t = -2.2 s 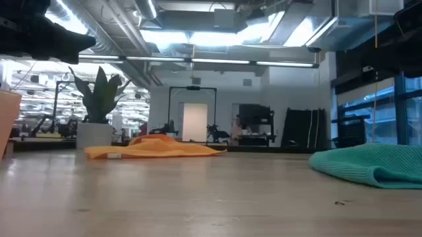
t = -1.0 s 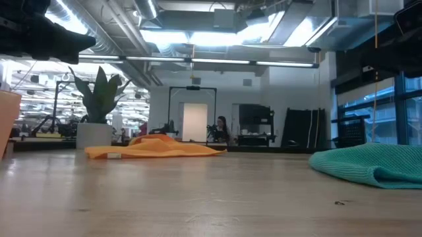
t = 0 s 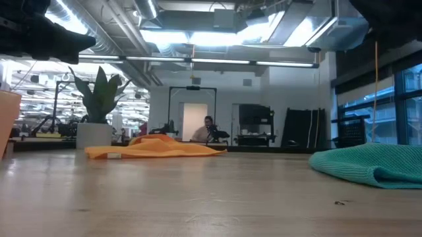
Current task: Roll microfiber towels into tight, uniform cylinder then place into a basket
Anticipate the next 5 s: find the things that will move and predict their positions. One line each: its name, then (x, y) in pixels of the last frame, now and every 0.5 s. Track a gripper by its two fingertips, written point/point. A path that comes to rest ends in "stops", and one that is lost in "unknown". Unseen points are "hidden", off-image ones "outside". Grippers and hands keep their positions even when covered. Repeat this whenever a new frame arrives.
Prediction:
robot's left gripper: (94, 41)/(94, 41) (96, 43)/(96, 43) outside outside outside (126, 10)/(126, 10) stops
robot's right gripper: outside (341, 3)/(341, 3) (341, 3)/(341, 3) outside outside (267, 24)/(267, 25) (245, 72)/(250, 79) (217, 116)/(226, 125) (222, 142)/(232, 148) (220, 143)/(229, 149) (219, 148)/(226, 154)

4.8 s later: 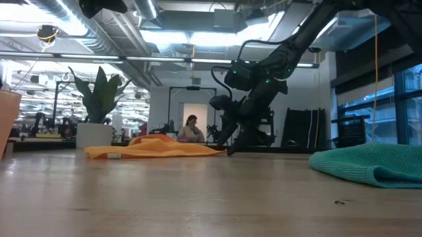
orange microfiber towel: (154, 147) (157, 148) (171, 148) (192, 148) (201, 149) stops
robot's left gripper: (126, 10)/(126, 10) (126, 10)/(126, 10) (126, 10)/(126, 10) (128, 7)/(128, 7) (132, 33)/(132, 33) (126, 62)/(126, 62) (132, 73)/(130, 71) (140, 107)/(135, 107) (141, 150)/(135, 152) (141, 159)/(136, 161) (131, 168)/(131, 168)
robot's right gripper: (218, 148)/(227, 154) (223, 152)/(224, 153) (239, 137)/(239, 137) (272, 123)/(272, 123) (276, 128)/(276, 128) (275, 128)/(275, 128) (271, 127)/(271, 127) (269, 126)/(269, 126) stops

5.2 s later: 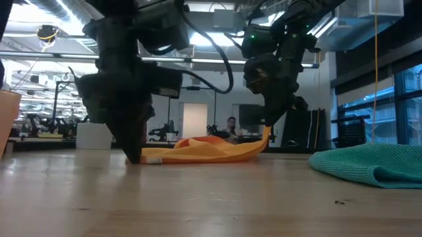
orange microfiber towel: (203, 149) (200, 125) (197, 101) (195, 83) (199, 87) (202, 92) (204, 100) (206, 109) (204, 123) (203, 135) (207, 139)
robot's left gripper: (127, 167)/(127, 167) (159, 83)/(159, 83) (159, 18)/(159, 18) (155, 11)/(155, 11) (161, 23)/(161, 23) (156, 22)/(156, 22) (145, 15)/(145, 15) (119, 47)/(119, 47) (126, 79)/(126, 79) (135, 103)/(135, 103) (142, 112)/(142, 112)
robot's right gripper: (268, 125)/(268, 125) (250, 85)/(250, 85) (235, 36)/(235, 36) (247, 31)/(247, 31) (254, 41)/(254, 41) (273, 40)/(273, 40) (285, 43)/(285, 43) (300, 85)/(300, 85) (286, 102)/(286, 102) (267, 112)/(267, 112) (266, 123)/(266, 123)

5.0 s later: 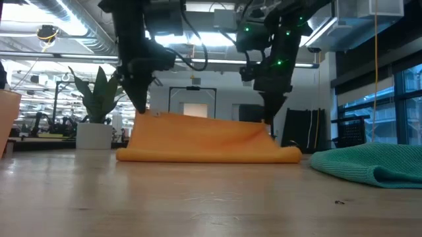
orange microfiber towel: (207, 139) (207, 149) (208, 154) (208, 155) (207, 155) (206, 155) (206, 155) (206, 155) (202, 155) (191, 156) (186, 156)
robot's left gripper: (142, 112)/(142, 112) (153, 109)/(155, 110) (153, 111)/(157, 111) (160, 117)/(163, 116) (149, 146)/(151, 146) (136, 153)/(136, 154) (131, 158)/(131, 159) (132, 158)/(132, 159) (129, 159)/(130, 160) (154, 174)/(155, 174) (163, 164)/(164, 164)
robot's right gripper: (266, 123)/(266, 123) (265, 123)/(266, 122) (258, 116)/(262, 118) (275, 121)/(276, 127) (277, 141)/(278, 148) (273, 152)/(276, 154) (264, 148)/(267, 150) (269, 145)/(267, 150) (270, 162)/(269, 166) (246, 156)/(246, 157) (239, 137)/(240, 138)

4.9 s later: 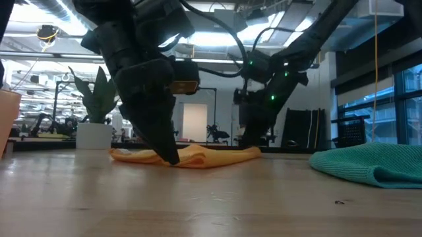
robot's left gripper: (167, 169)/(168, 168) (149, 143)/(149, 142) (131, 141)/(132, 143) (136, 153)/(137, 154) (152, 159)/(153, 159) (179, 167)/(181, 165) (172, 162)/(173, 160) (166, 133)/(167, 131) (131, 128)/(130, 127) (124, 131)/(122, 131) (124, 131)/(122, 131)
robot's right gripper: (239, 147)/(241, 146) (237, 113)/(234, 116) (234, 142)/(231, 143) (235, 149)/(235, 148) (239, 157)/(239, 156) (231, 157)/(232, 155) (234, 124)/(234, 124) (248, 96)/(240, 97) (262, 117)/(247, 118) (255, 144)/(236, 141) (245, 178)/(228, 171)

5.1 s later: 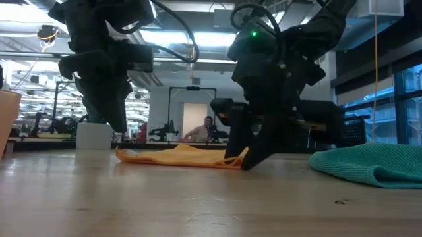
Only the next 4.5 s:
orange microfiber towel: (184, 157) (183, 157) (183, 156) (186, 155) (187, 153) (188, 153) (188, 153) (187, 150) (188, 145) (190, 145)
robot's left gripper: (124, 131)/(122, 131) (130, 128)/(127, 129) (132, 134)/(127, 135) (132, 136)/(126, 138) (136, 148)/(128, 151) (133, 153)/(125, 156) (131, 164)/(123, 167) (118, 162)/(117, 162) (126, 138)/(126, 138) (134, 134)/(134, 134)
robot's right gripper: (244, 178)/(228, 172) (235, 176)/(234, 176) (232, 172)/(232, 172) (225, 161)/(225, 161) (221, 155)/(221, 155) (219, 152)/(219, 152) (219, 151)/(219, 151) (223, 147)/(223, 147) (237, 135)/(237, 135) (233, 134)/(233, 134)

